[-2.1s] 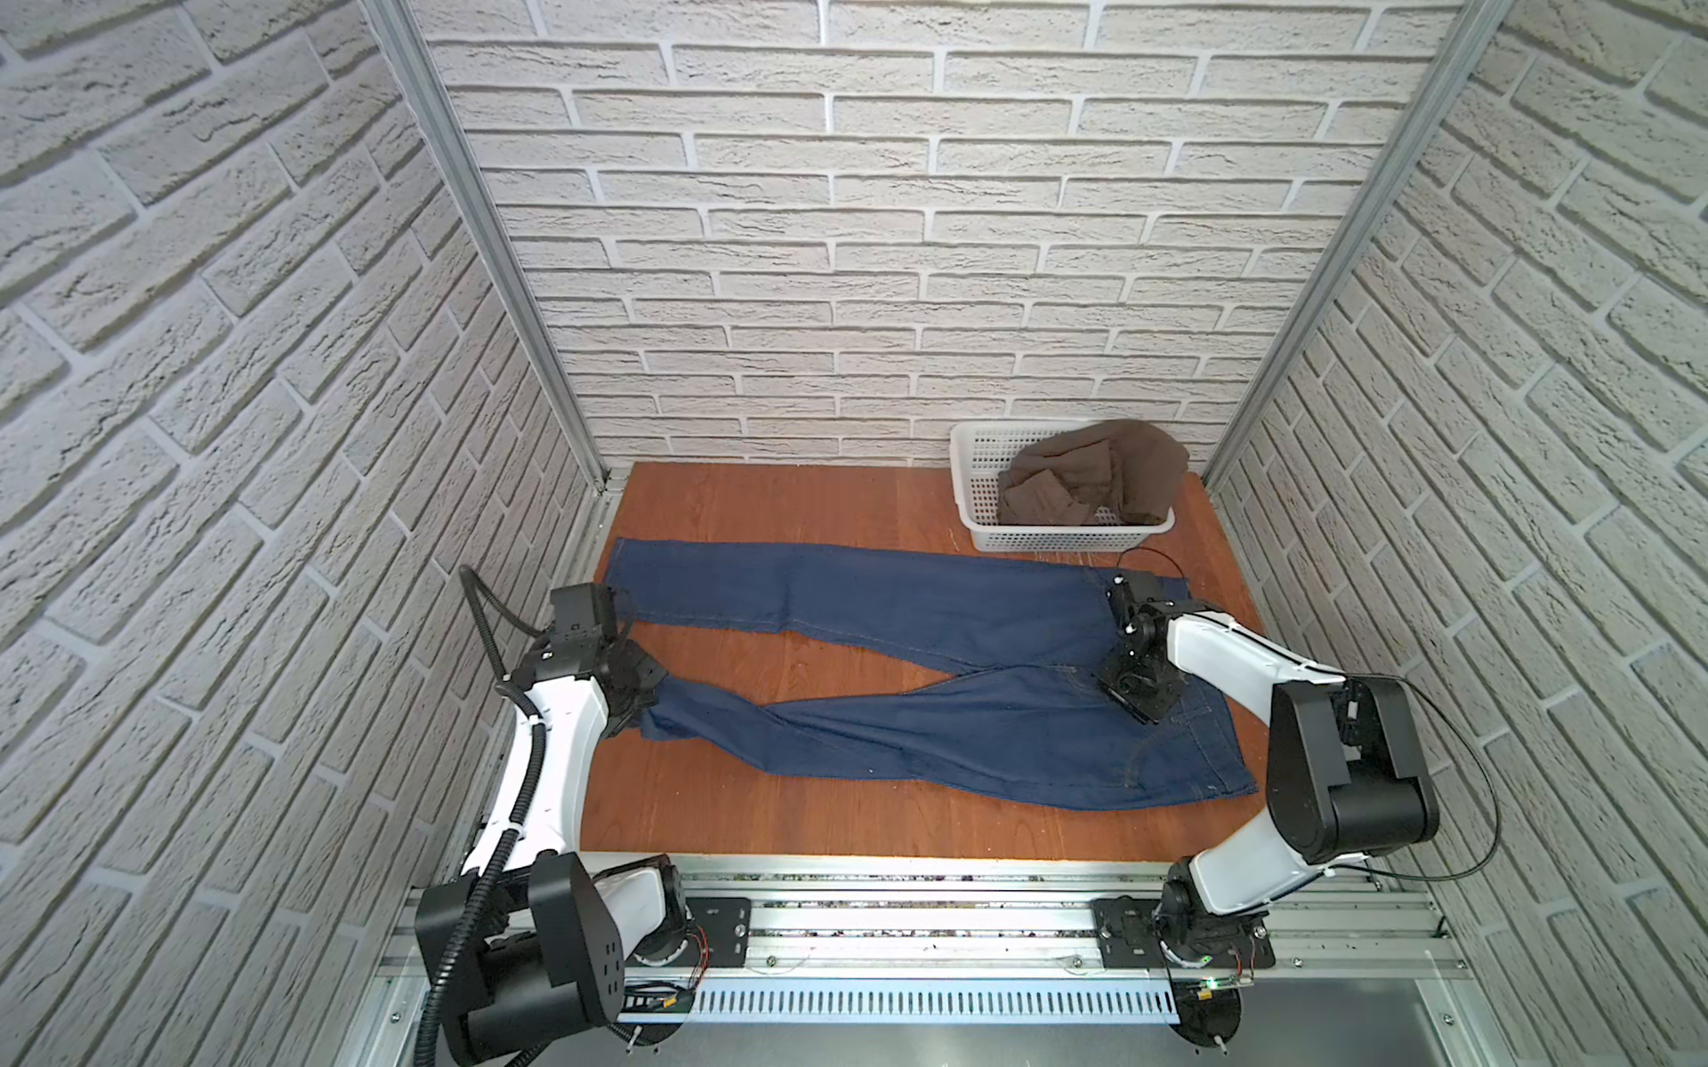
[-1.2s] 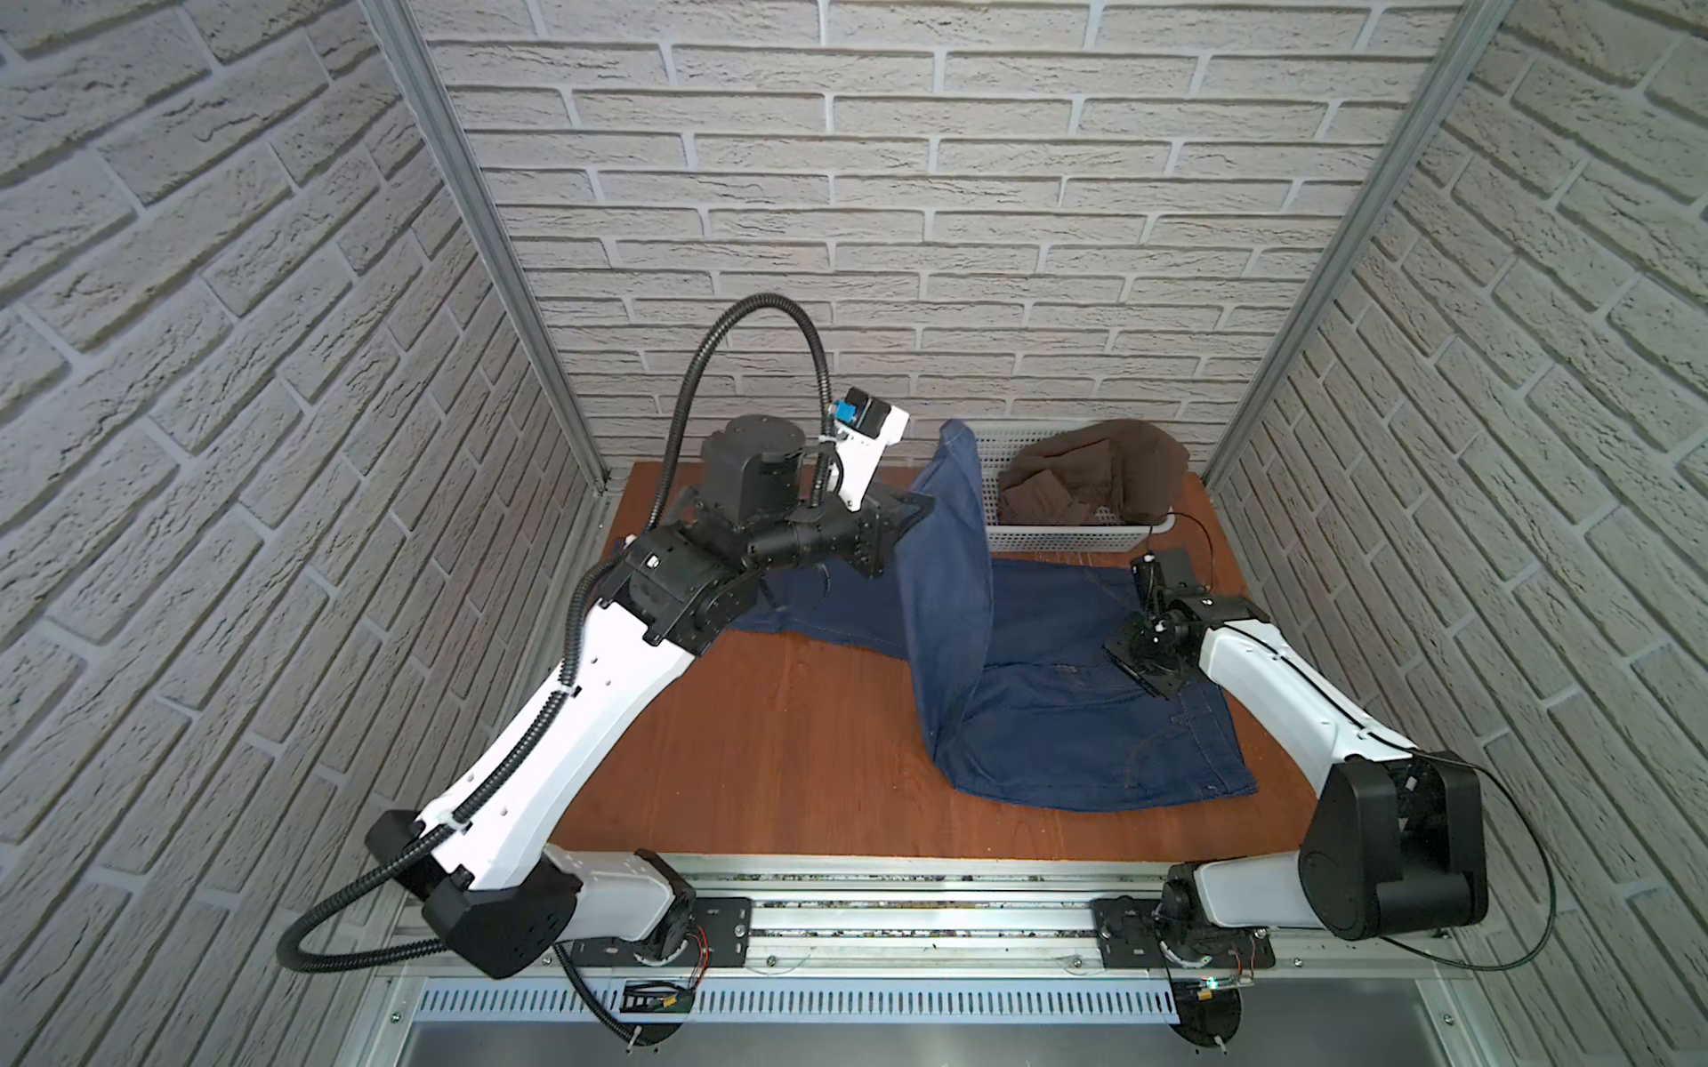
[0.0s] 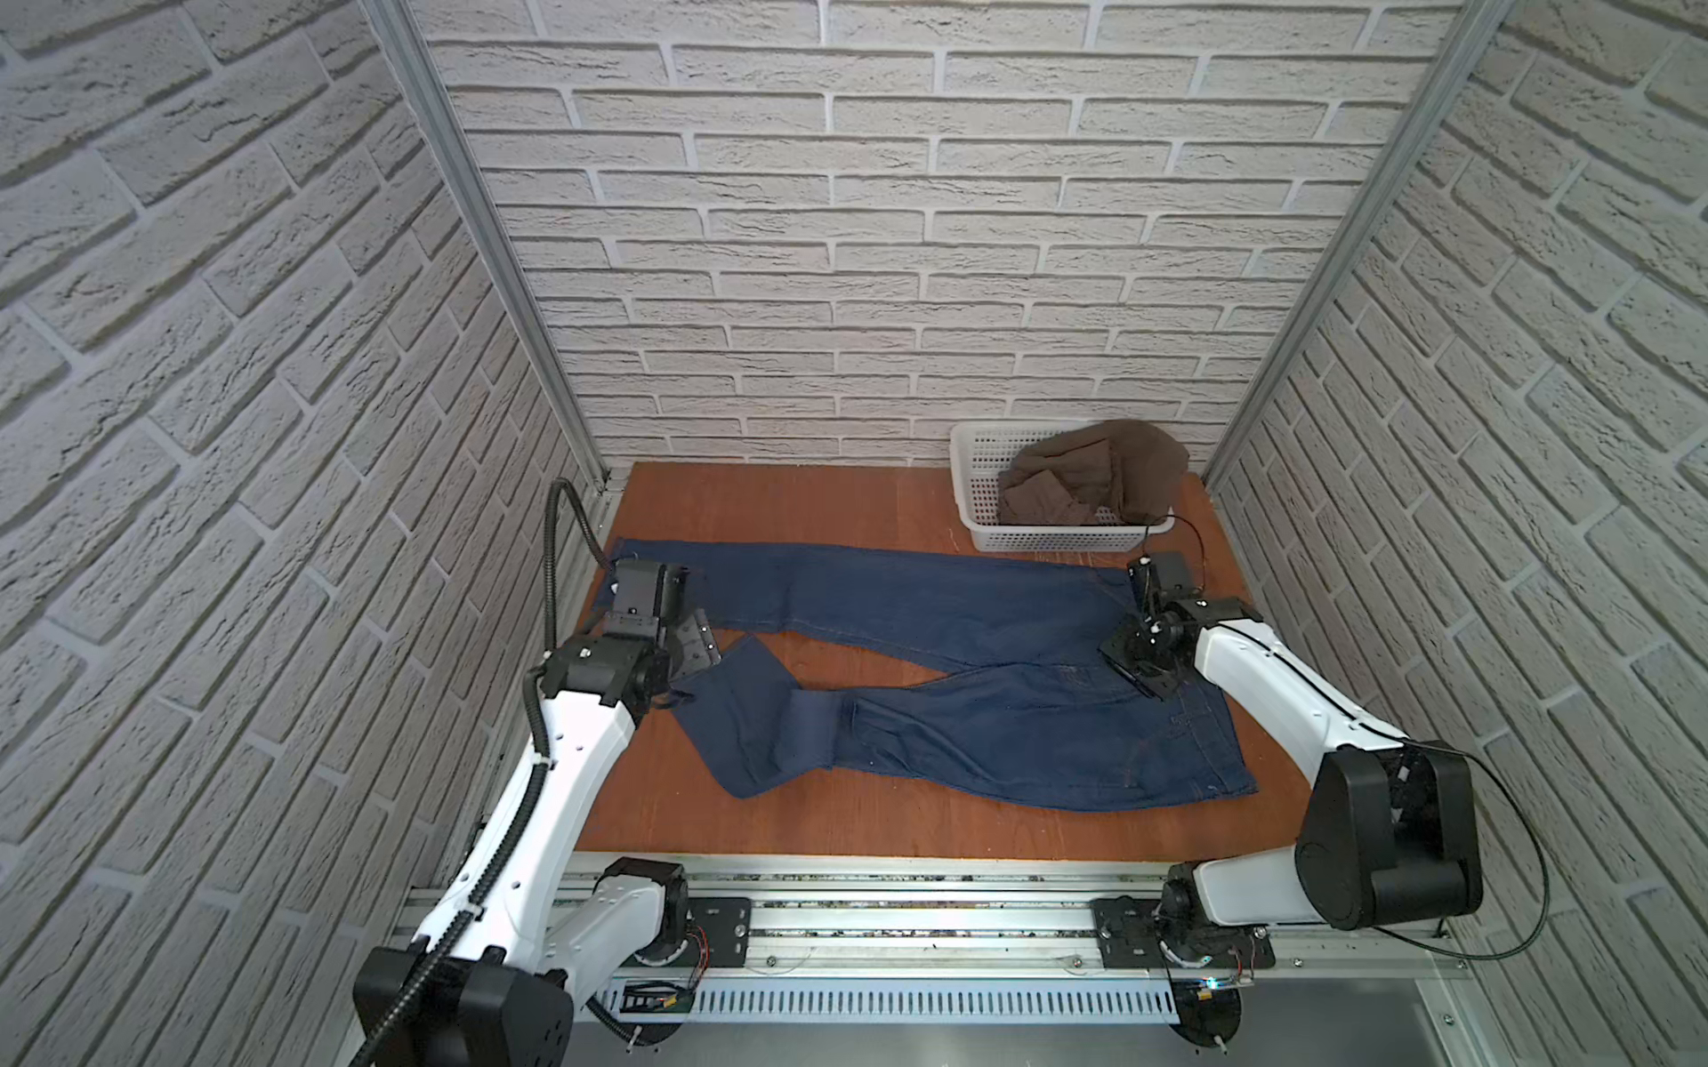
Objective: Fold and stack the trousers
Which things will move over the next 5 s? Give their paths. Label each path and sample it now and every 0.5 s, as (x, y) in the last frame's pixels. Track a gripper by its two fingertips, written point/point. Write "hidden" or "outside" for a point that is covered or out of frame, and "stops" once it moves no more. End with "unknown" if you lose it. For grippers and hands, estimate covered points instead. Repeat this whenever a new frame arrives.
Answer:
left gripper: (705, 643)/(686, 680) (722, 651)/(696, 671) (738, 658)/(714, 665) (748, 652)/(723, 642) (745, 657)/(728, 650) (702, 611)/(694, 614) (608, 620)/(611, 627) (586, 696)/(590, 704) (604, 736)/(605, 747) (609, 744)/(609, 754) (614, 742)/(613, 767)
right gripper: (1105, 654)/(1150, 691) (1100, 654)/(1146, 694) (1096, 654)/(1142, 694) (1095, 654)/(1140, 694) (1098, 658)/(1143, 698) (1104, 670)/(1148, 708) (1114, 686)/(1155, 723) (1123, 696)/(1163, 735) (1133, 702)/(1173, 742) (1151, 706)/(1191, 747) (1175, 713)/(1215, 756)

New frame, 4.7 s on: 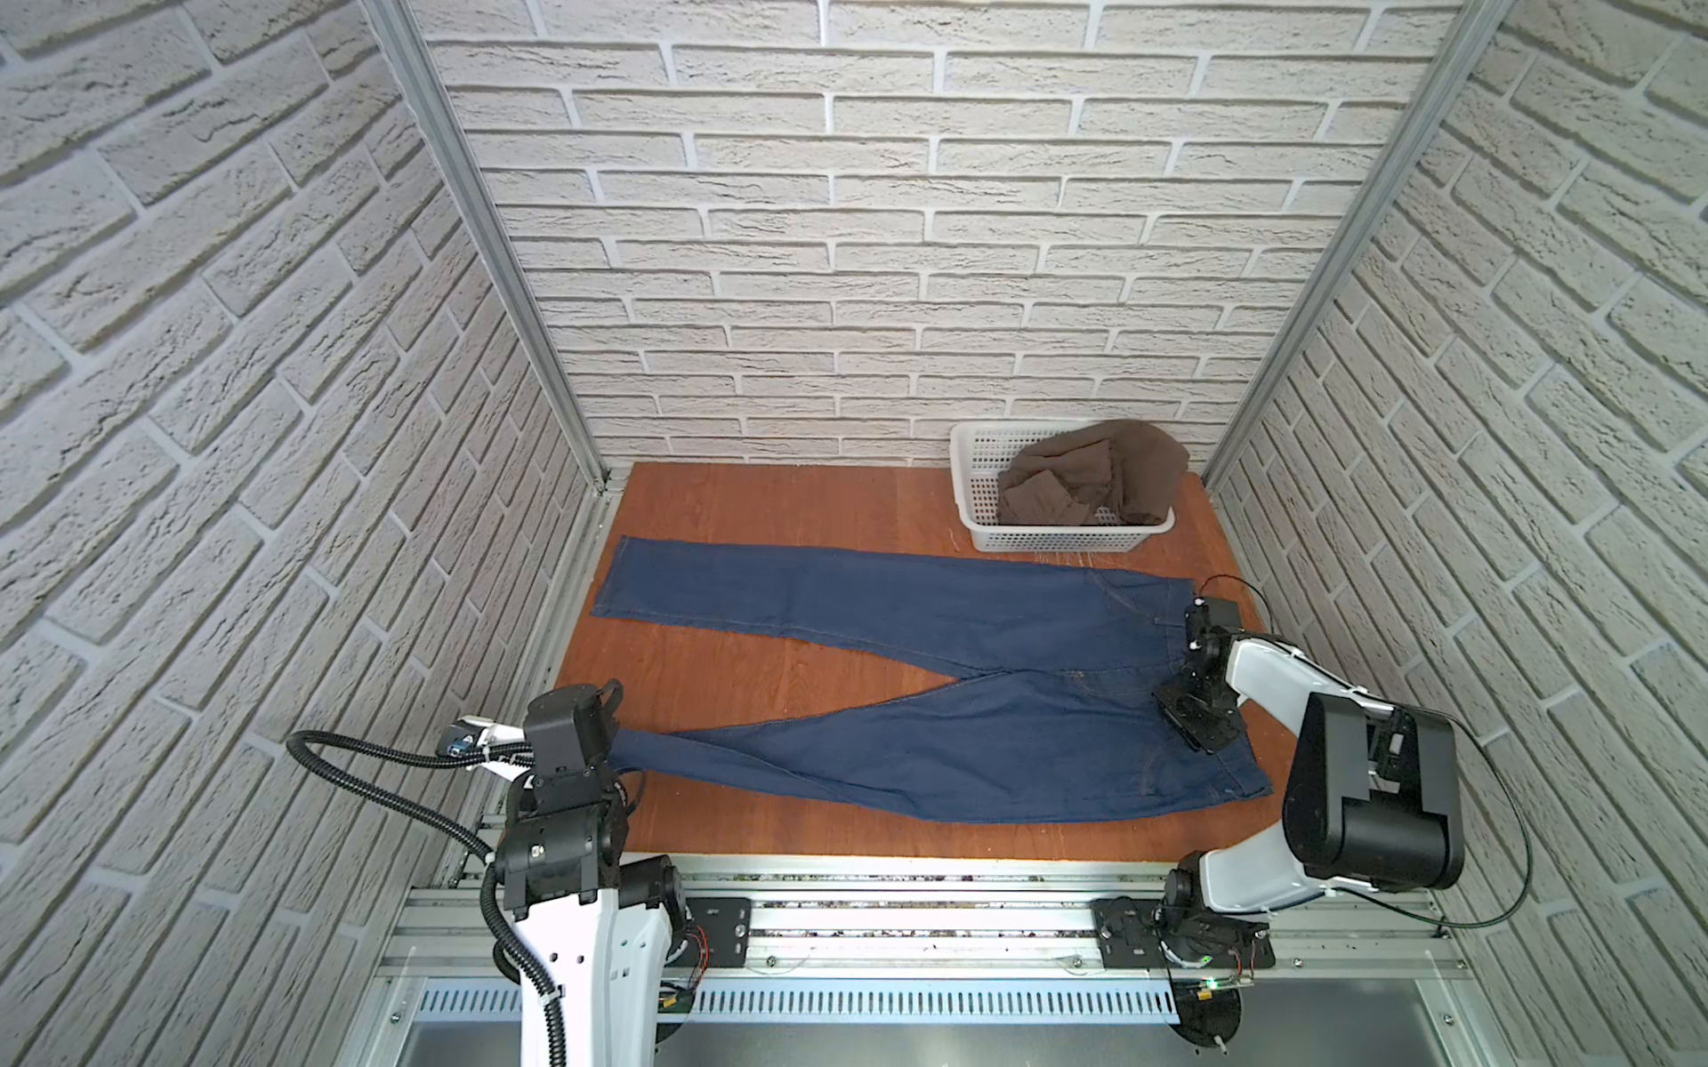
left gripper: (611, 742)/(611, 752) (616, 742)/(614, 776) (680, 733)/(666, 768) (707, 736)/(689, 770) (685, 720)/(669, 758) (678, 651)/(657, 694) (679, 624)/(657, 664) (683, 611)/(659, 648) (685, 610)/(661, 648) (682, 607)/(660, 644) (666, 587)/(645, 627)
right gripper: (1161, 707)/(1201, 750) (1185, 718)/(1225, 760) (1163, 709)/(1202, 754) (1151, 712)/(1190, 756) (1163, 722)/(1203, 764) (1186, 633)/(1226, 675) (1184, 589)/(1221, 627) (1183, 566)/(1218, 600) (1188, 565)/(1223, 597) stops

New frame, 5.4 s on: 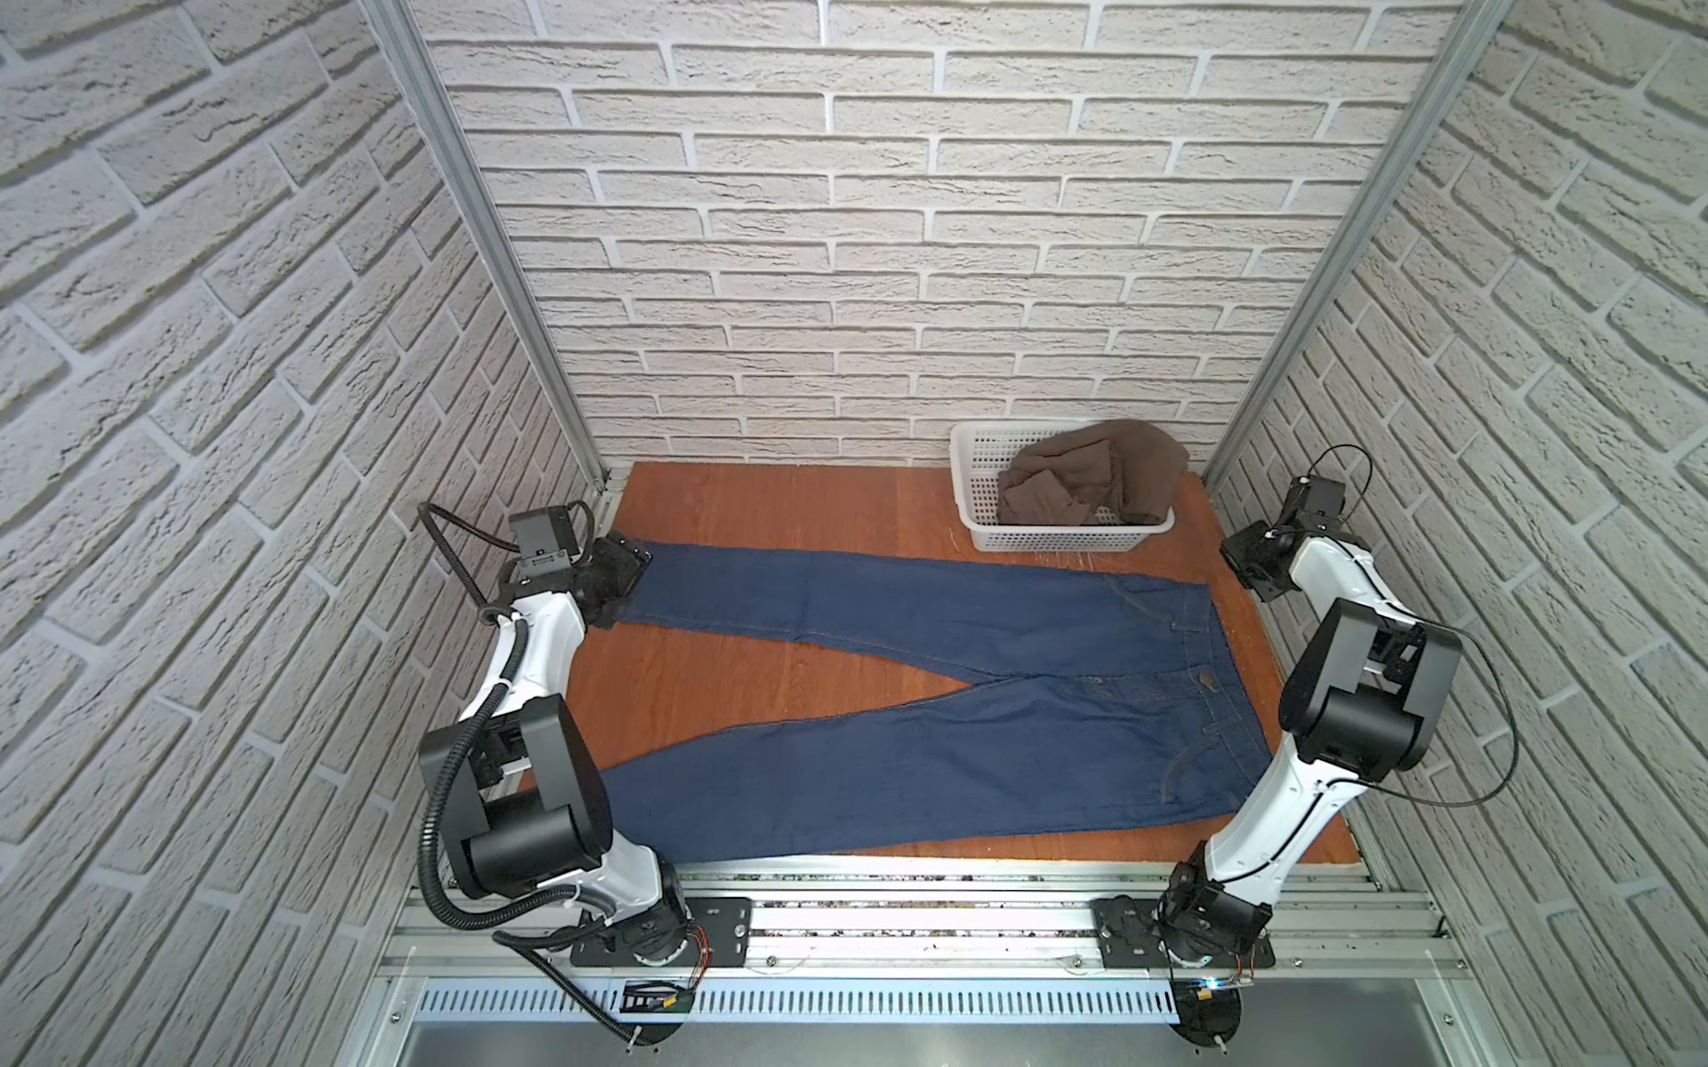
right gripper: (1222, 550)/(1249, 587) (1207, 557)/(1234, 594) (1199, 562)/(1226, 598) (1193, 568)/(1220, 603) (1200, 559)/(1227, 597) (1208, 550)/(1236, 590) (1204, 556)/(1230, 594) (1189, 566)/(1211, 599) (1182, 570)/(1202, 598) (1184, 577)/(1202, 599) (1188, 583)/(1204, 602)

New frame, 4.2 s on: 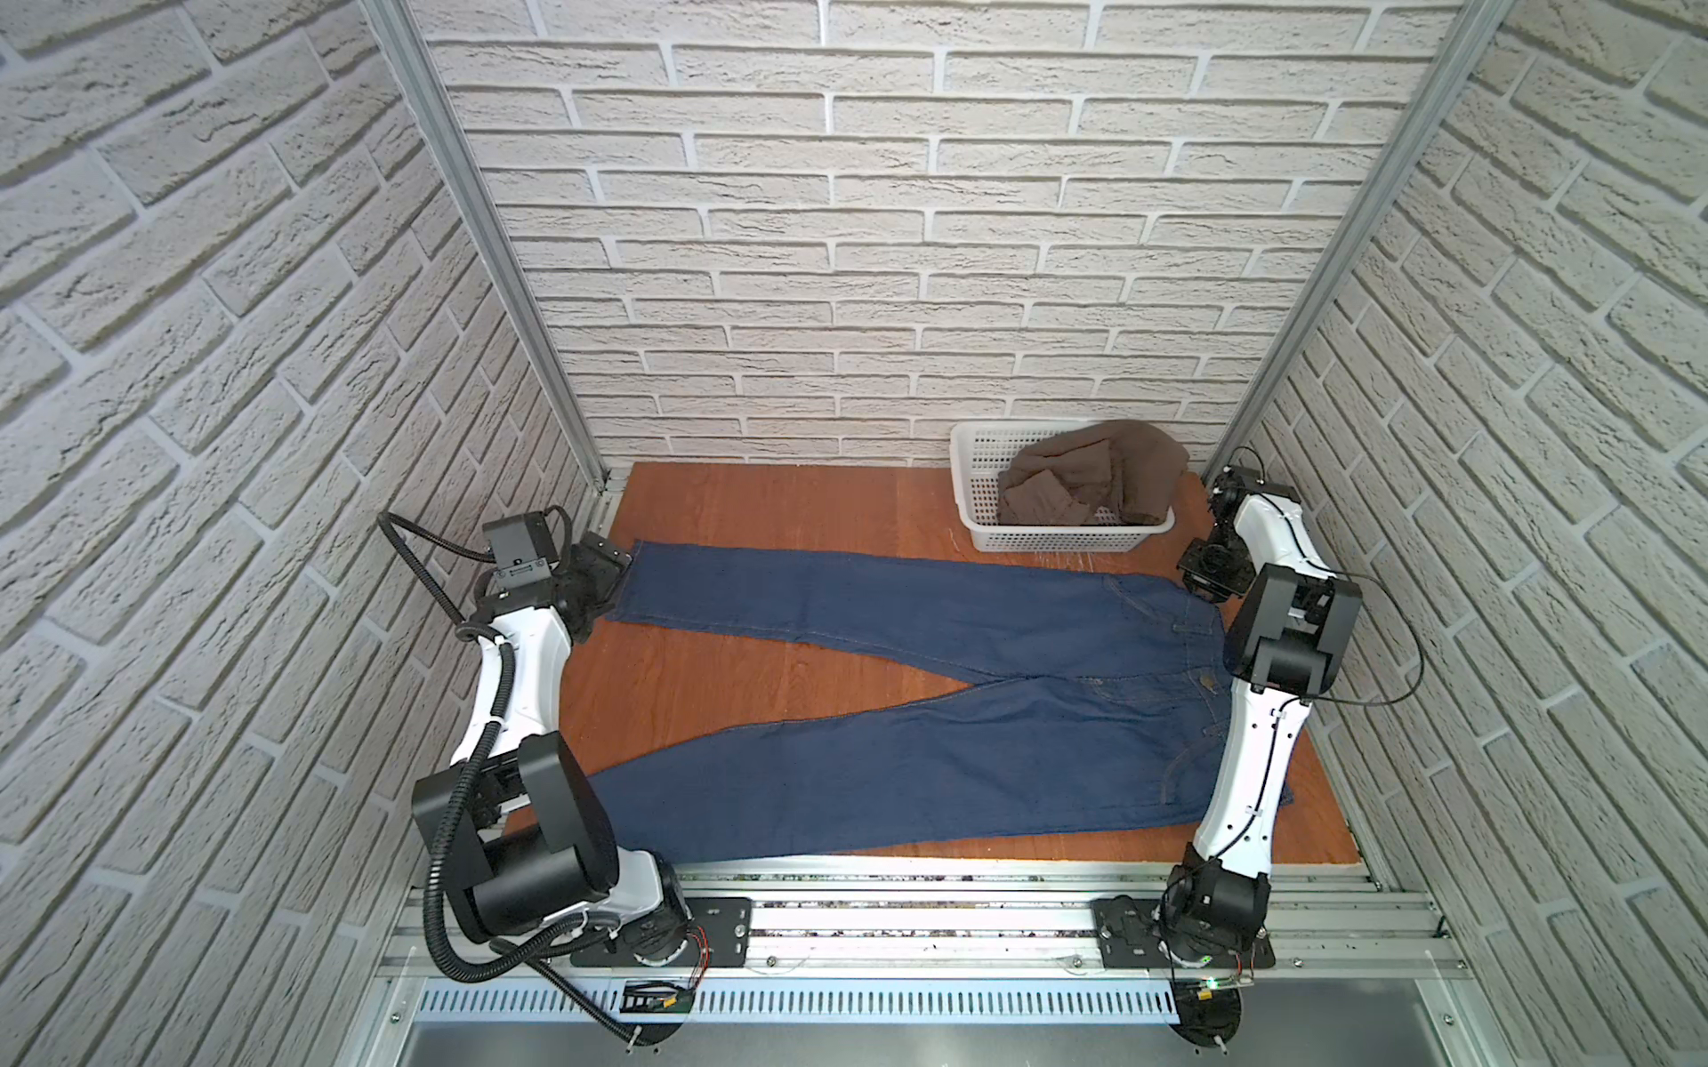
blue denim trousers: (961, 704) (961, 704) (961, 704) (961, 704) (961, 704) (961, 704) (961, 704) (955, 702) (932, 678) (934, 651) (934, 633)
left gripper: (630, 555)/(611, 595) (626, 544)/(608, 583) (623, 533)/(604, 572) (619, 523)/(601, 560) (639, 509)/(615, 545) (649, 522)/(625, 553) (647, 535)/(630, 554) (629, 542)/(622, 551) (580, 517)/(578, 528) (582, 493)/(580, 504) (584, 491)/(581, 502)
right gripper: (1182, 574)/(1201, 598) (1186, 580)/(1203, 600) (1189, 586)/(1205, 603) (1193, 592)/(1206, 606) (1184, 590)/(1198, 606) (1169, 587)/(1184, 605) (1170, 586)/(1183, 601) (1183, 577)/(1191, 588) (1216, 548)/(1221, 558) (1224, 506)/(1228, 517) (1227, 485)/(1230, 495)

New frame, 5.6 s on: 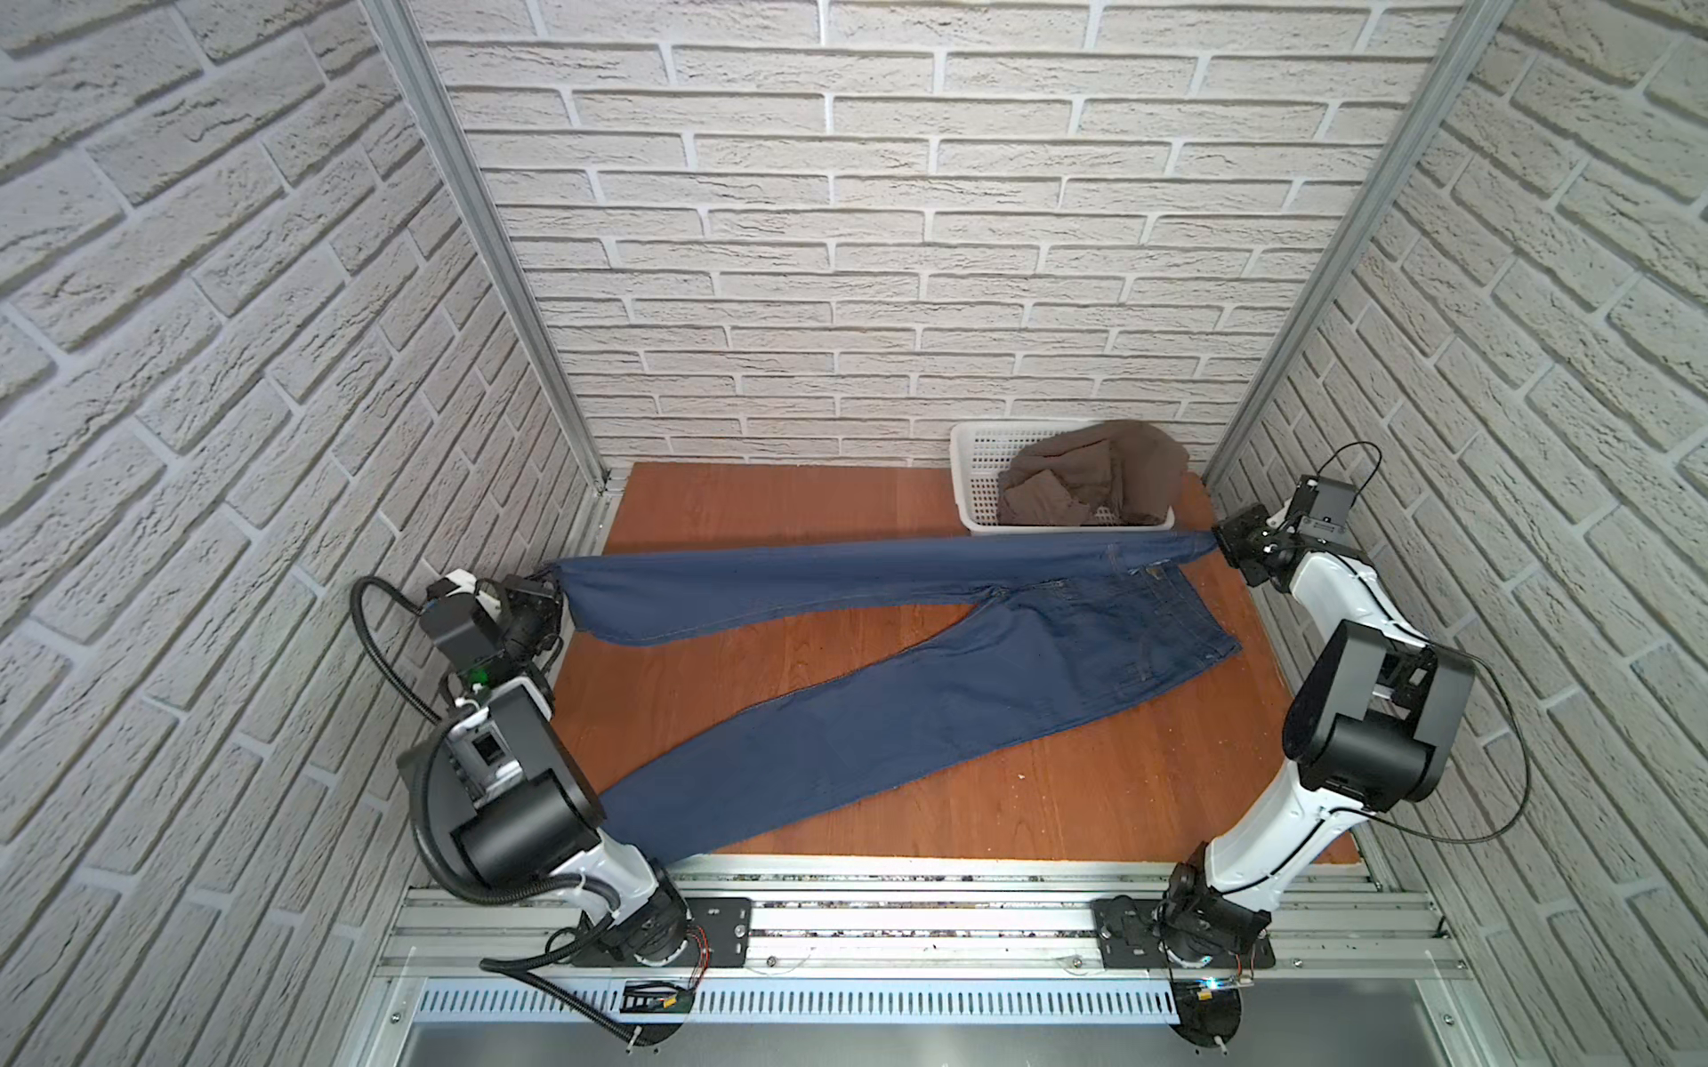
blue denim trousers: (918, 659) (888, 683) (886, 699) (887, 712) (895, 705) (909, 683) (894, 691) (894, 704) (892, 710) (896, 713) (907, 714)
left gripper: (558, 571)/(560, 582) (524, 627)/(532, 635) (532, 661)/(540, 669) (550, 715)/(558, 723) (560, 723)/(566, 731) (547, 711)/(555, 719) (539, 694)/(547, 702) (552, 704)/(560, 712) (564, 719)/(570, 727) (567, 733)/(578, 751) (565, 742)/(583, 779)
right gripper: (1214, 531)/(1217, 539) (1241, 560)/(1246, 571) (1250, 580)/(1255, 591) (1243, 622)/(1248, 630) (1234, 613)/(1242, 622) (1213, 513)/(1218, 523) (1188, 525)/(1193, 533) (1228, 560)/(1233, 571) (1237, 594)/(1246, 605) (1240, 609)/(1263, 634) (1246, 606)/(1275, 639)

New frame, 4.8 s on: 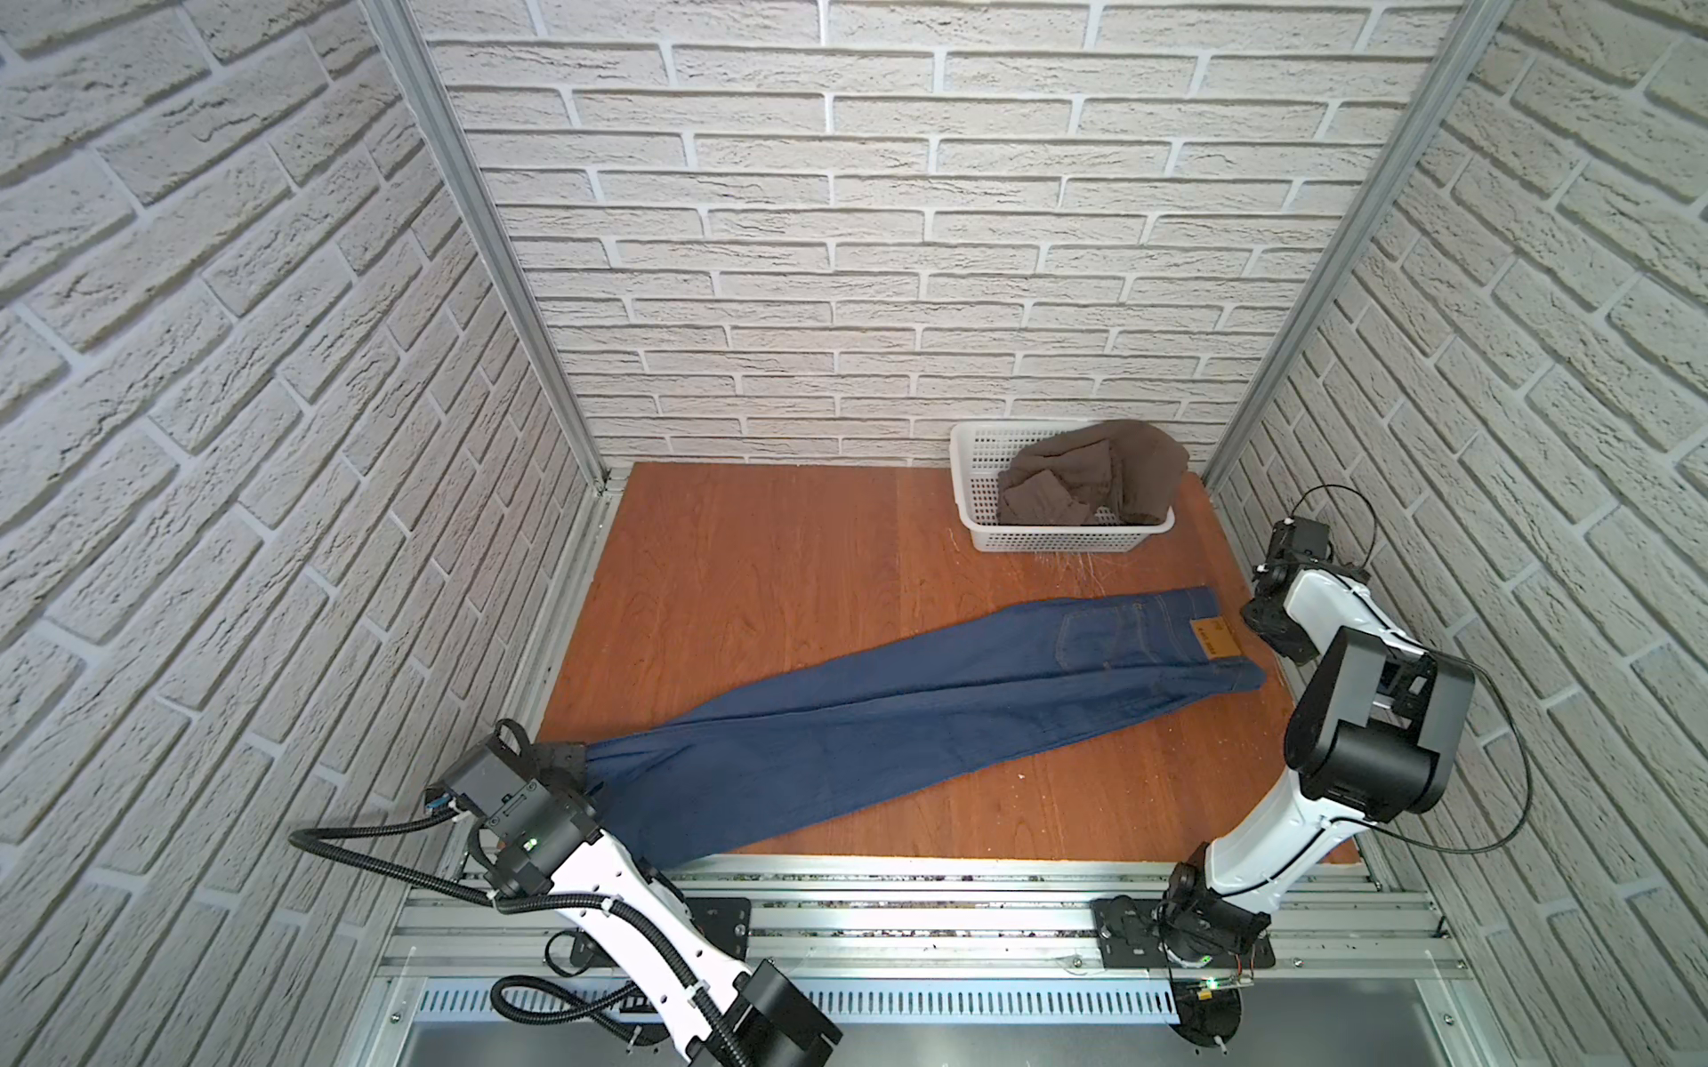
blue denim trousers: (902, 715) (915, 713) (918, 712) (918, 712) (910, 707) (934, 667) stops
left gripper: (566, 744)/(584, 776) (564, 738)/(580, 783) (623, 713)/(618, 763) (681, 715)/(663, 753) (691, 694)/(683, 707) (705, 608)/(697, 622) (699, 555)/(675, 590) (629, 597)/(619, 638) (620, 581)/(611, 625) (625, 566)/(613, 609) (634, 571)/(618, 611)
right gripper: (1244, 614)/(1273, 648) (1250, 594)/(1277, 626) (1158, 613)/(1195, 654) (1092, 651)/(1129, 685) (1084, 662)/(1110, 688) (1113, 696)/(1142, 723) (1134, 678)/(1172, 718) (1116, 664)/(1158, 700) (1103, 657)/(1146, 694) stops

